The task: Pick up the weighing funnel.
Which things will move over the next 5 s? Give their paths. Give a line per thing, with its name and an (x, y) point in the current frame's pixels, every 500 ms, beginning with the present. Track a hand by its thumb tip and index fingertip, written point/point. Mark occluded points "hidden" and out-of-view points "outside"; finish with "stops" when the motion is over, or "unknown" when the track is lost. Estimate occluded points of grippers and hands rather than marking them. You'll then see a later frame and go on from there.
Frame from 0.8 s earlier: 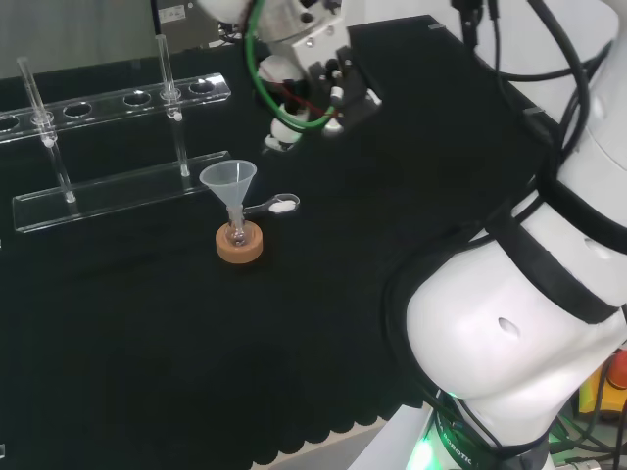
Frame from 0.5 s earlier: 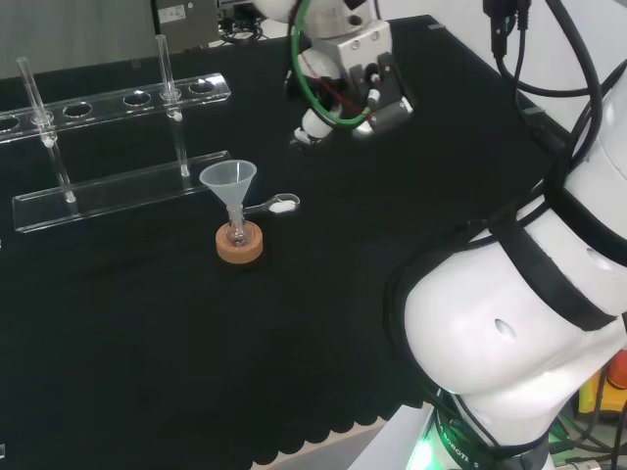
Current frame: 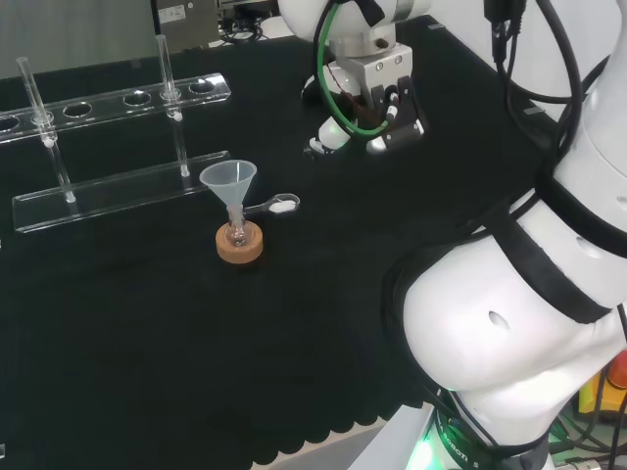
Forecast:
white and black robot hand: (308, 153)/(321, 129) (304, 176)/(317, 153) (295, 189)/(309, 166) (290, 198)/(302, 175) (285, 206)/(297, 184) (281, 214)/(293, 191) (279, 215)/(291, 193) (278, 216)/(289, 195) stops

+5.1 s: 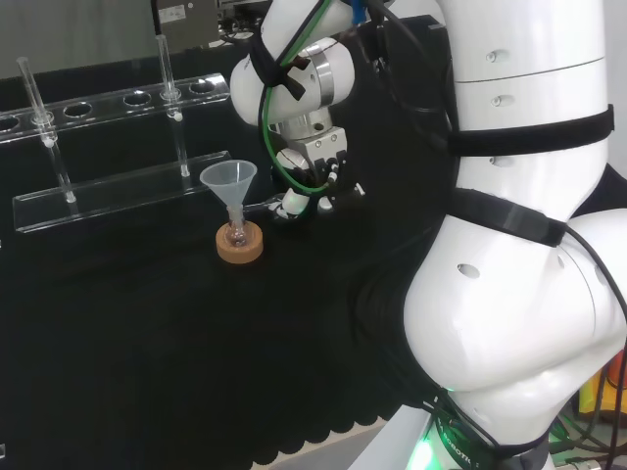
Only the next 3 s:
glass weighing funnel with white powder: (273, 204) (276, 203) (279, 201) (283, 199) (288, 192) (297, 173) (308, 153)
white and black robot hand: (275, 216)/(284, 195) (278, 215)/(287, 194) (281, 214)/(289, 193) (285, 212)/(293, 191) (290, 206)/(298, 184) (299, 187)/(307, 165) (311, 167)/(318, 145)

